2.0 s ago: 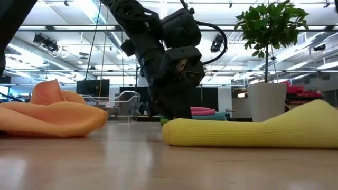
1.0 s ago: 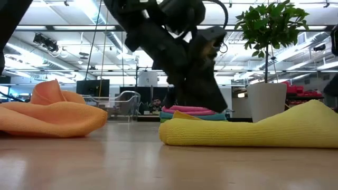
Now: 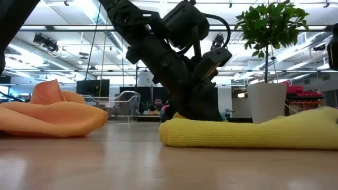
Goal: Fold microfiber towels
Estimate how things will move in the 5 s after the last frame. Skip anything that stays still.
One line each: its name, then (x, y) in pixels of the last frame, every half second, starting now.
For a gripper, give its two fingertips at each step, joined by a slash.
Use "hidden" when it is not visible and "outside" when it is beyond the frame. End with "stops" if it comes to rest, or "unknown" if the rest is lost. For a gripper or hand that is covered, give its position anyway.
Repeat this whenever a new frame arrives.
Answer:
yellow towel: (257, 131) (259, 132) (260, 133) (260, 133) (260, 134) (256, 134) (256, 134) (256, 134) (257, 133) (257, 131) (231, 113)
robot's left gripper: (221, 133)/(222, 133) (219, 135)/(219, 135) (222, 133)/(224, 132) (230, 84)/(230, 83) (186, 123)/(187, 122) (182, 127)/(183, 126) (146, 105)/(157, 99) (156, 132)/(176, 118) (170, 147)/(187, 137) (179, 146)/(180, 146) (184, 106)/(185, 105)
robot's right gripper: outside outside outside (305, 88)/(306, 89) (288, 127)/(288, 127) (279, 115)/(279, 116) (295, 92)/(300, 100) (307, 115)/(326, 134) (280, 126)/(295, 140) (279, 134)/(279, 134) (252, 99)/(252, 100)

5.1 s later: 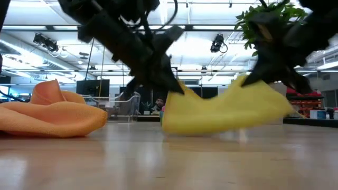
yellow towel: (224, 108) (198, 84) (186, 88) (187, 95) (189, 99) (192, 104) stops
robot's left gripper: (183, 95)/(183, 94) (169, 73)/(170, 73) (161, 82)/(162, 81) (166, 84)/(167, 84) (166, 91)/(168, 89) (174, 89)/(179, 87) (173, 108)/(177, 107) (176, 108)/(180, 106) (176, 90)/(178, 90) (173, 102)/(173, 102) (155, 80)/(157, 80)
robot's right gripper: (242, 89)/(242, 89) (218, 72)/(218, 72) (206, 87)/(206, 87) (209, 96)/(210, 96) (214, 101)/(214, 101) (211, 100)/(214, 101) (211, 95)/(219, 97) (216, 108)/(216, 108) (208, 91)/(208, 91) (205, 91)/(205, 91) (210, 77)/(210, 77)

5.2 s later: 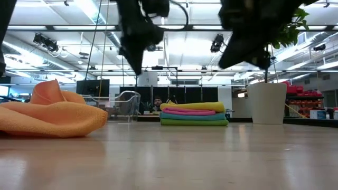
orange towel: (45, 115) (45, 115) (44, 115) (61, 95) (153, 68) (187, 76) (154, 105) (142, 117) (141, 117) (142, 117) (156, 105)
robot's left gripper: (138, 75)/(139, 74) (25, 71)/(23, 69) outside (15, 114)/(12, 114) outside (129, 106)/(134, 98) (110, 76)/(116, 62) (154, 84)/(156, 81) (168, 117)/(168, 119) (168, 123)/(168, 124) (170, 44)/(170, 44)
robot's right gripper: (222, 67)/(222, 68) (253, 41)/(253, 43) (237, 51)/(237, 52) (236, 55)/(236, 56) (269, 11)/(269, 12) (276, 49)/(276, 50) (232, 91)/(240, 98) (215, 118)/(225, 125) (210, 121)/(219, 126) (219, 123)/(219, 123) (247, 81)/(247, 81)

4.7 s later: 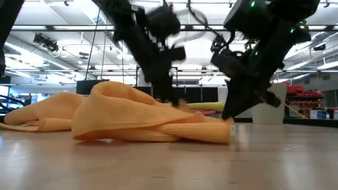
orange towel: (144, 117) (164, 96) (184, 75) (197, 68) (185, 110) (196, 120) (198, 128) (200, 125) (204, 127) (206, 132) (206, 133)
robot's left gripper: (177, 104)/(177, 104) (150, 10)/(150, 10) (132, 6)/(132, 6) (118, 14)/(118, 14) (32, 62)/(32, 62) (75, 86)/(75, 86) (99, 100)/(99, 100) (97, 102)/(97, 102) (105, 102)/(105, 101) (98, 109)/(102, 103) (114, 124)/(115, 123)
robot's right gripper: (225, 119)/(225, 119) (262, 58)/(262, 58) (253, 6)/(253, 7) (301, 16)/(301, 16) outside outside (315, 100)/(315, 100) (309, 106)/(309, 106) (304, 106)/(304, 106) (296, 99)/(302, 99) outside

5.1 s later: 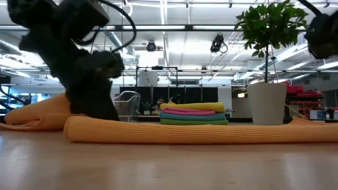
orange towel: (206, 133) (217, 135) (219, 135) (211, 138) (187, 149) (197, 149) (242, 152) (269, 153) stops
robot's left gripper: (118, 128)/(119, 128) (114, 124)/(115, 124) (139, 61)/(138, 61) (120, 135)/(119, 135) (144, 81)/(141, 79) (84, 126)/(67, 128) (114, 133)/(85, 136) (175, 73)/(117, 74) (240, 143)/outside (223, 161)/outside (208, 179)/(200, 189)
robot's right gripper: outside (335, 123)/(336, 123) (280, 83)/(280, 83) (290, 142)/(290, 142) (289, 87)/(289, 88) (227, 91)/(227, 91) outside outside outside outside outside

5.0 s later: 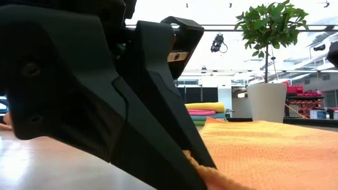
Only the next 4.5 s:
orange towel: (272, 153) (272, 153) (276, 136) (275, 74) (267, 66) (251, 117) (254, 126) (257, 134) (260, 137) (264, 137)
robot's left gripper: (208, 179)/(200, 189) outside outside (210, 17)/(210, 16) outside (181, 66)/(182, 66) (189, 111)/(190, 111) (187, 103)/(193, 100) (201, 107)/(202, 107) (187, 134)/(187, 134)
robot's right gripper: outside outside outside outside outside (282, 76)/(282, 76) (264, 114)/(264, 114) (251, 111)/(256, 113) (264, 80)/(265, 81) (287, 133)/(287, 133)

